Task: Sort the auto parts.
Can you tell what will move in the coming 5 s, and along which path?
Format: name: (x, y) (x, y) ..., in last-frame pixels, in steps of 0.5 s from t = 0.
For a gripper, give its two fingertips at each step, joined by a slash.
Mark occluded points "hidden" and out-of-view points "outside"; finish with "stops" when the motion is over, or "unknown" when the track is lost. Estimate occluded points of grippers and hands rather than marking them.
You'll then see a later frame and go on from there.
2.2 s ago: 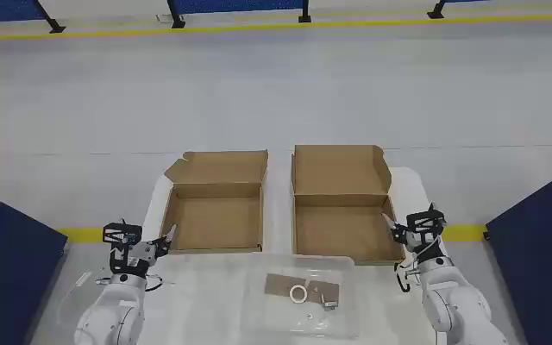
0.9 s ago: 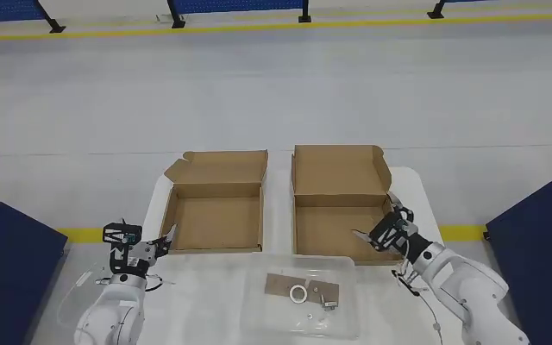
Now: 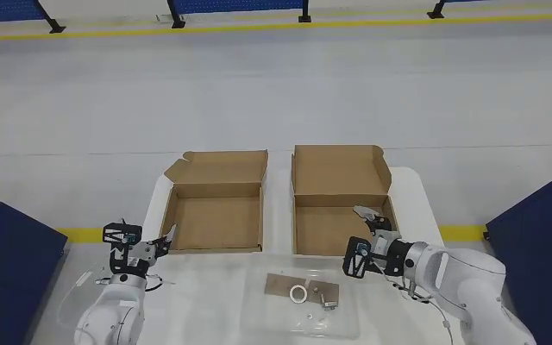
robot's right gripper: (344, 261)/(359, 204) (334, 274)/(337, 216) (328, 286)/(322, 228) (325, 291)/(310, 235) (323, 292)/(307, 236) (325, 299)/(310, 242) (329, 310)/(313, 250) (329, 322)/(318, 263) (324, 325)/(316, 267) (322, 328)/(316, 273) (322, 329)/(318, 275)

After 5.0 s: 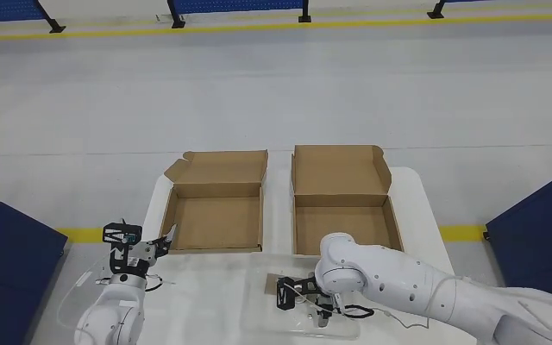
robot's right gripper: (322, 329)/(318, 275) (320, 328)/(318, 274) (318, 311)/(318, 280) (317, 303)/(317, 283) (315, 298)/(316, 284) (314, 290)/(314, 289) (313, 290)/(313, 289) (313, 291)/(313, 290) (311, 284)/(311, 283) (313, 287)/(313, 286) (316, 279)/(316, 278)

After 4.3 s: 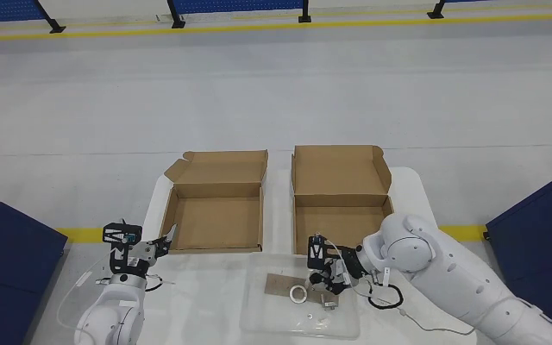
small silver metal fastener: (312, 287) (316, 283) (320, 279) (323, 275) (326, 268) (327, 264) (363, 241) (382, 228) (430, 208) (433, 213) (429, 225)
robot's right gripper: (312, 288)/(312, 287) (313, 281)/(313, 281) (328, 279)/(327, 278) (326, 274)/(326, 273) (331, 263)/(330, 263) (331, 263)/(330, 262) (365, 242)/(363, 242) (384, 227)/(382, 227) (437, 205)/(434, 205) (422, 213)/(419, 213) (415, 224)/(412, 224)

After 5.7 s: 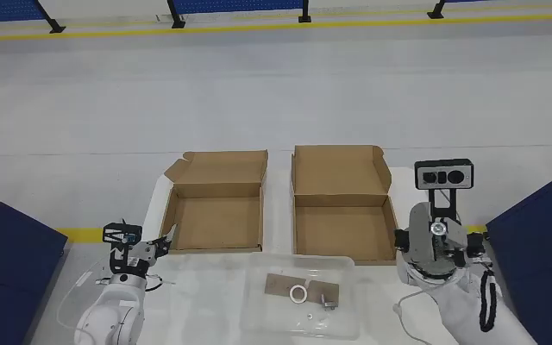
small silver metal fastener: (438, 229) (442, 233) (428, 227) (409, 226) (392, 231) (369, 226) (364, 223) (364, 219) hidden hidden hidden
robot's right gripper: (443, 227)/(440, 227) (440, 234)/(437, 233) (452, 232)/(449, 232) (404, 217)/(402, 216) (397, 230)/(396, 230) (372, 225)/(373, 225) (365, 225)/(365, 225) (357, 209)/(358, 209) (335, 212)/(335, 211) (335, 213)/(336, 212) (332, 206)/(333, 206)

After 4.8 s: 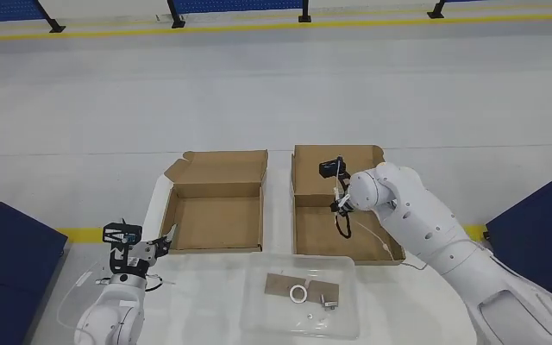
robot's right gripper: (335, 209)/(336, 209) (327, 209)/(328, 209) (324, 214)/(325, 213) (322, 214)/(323, 214) (322, 216)/(323, 216) (311, 216)/(332, 213) (299, 214)/(339, 206) (294, 208)/(334, 194) (307, 231)/(342, 202) (307, 258)/(329, 213) (310, 278)/(326, 227)

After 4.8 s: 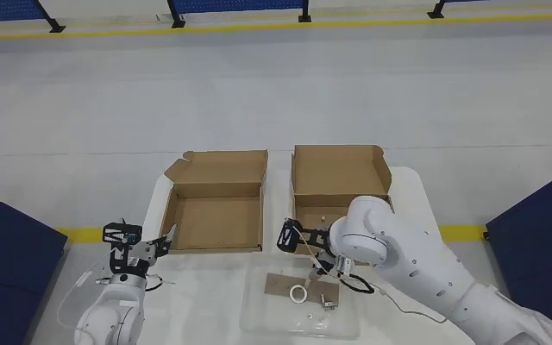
robot's right gripper: (310, 281)/(325, 230) (310, 294)/(321, 240) (324, 317)/(326, 260) (326, 326)/(326, 269) (330, 330)/(329, 274) (328, 331)/(327, 276) (331, 332)/(330, 277) (329, 332)/(326, 280) (329, 318)/(328, 295) (328, 316)/(328, 294) (330, 315)/(330, 300)

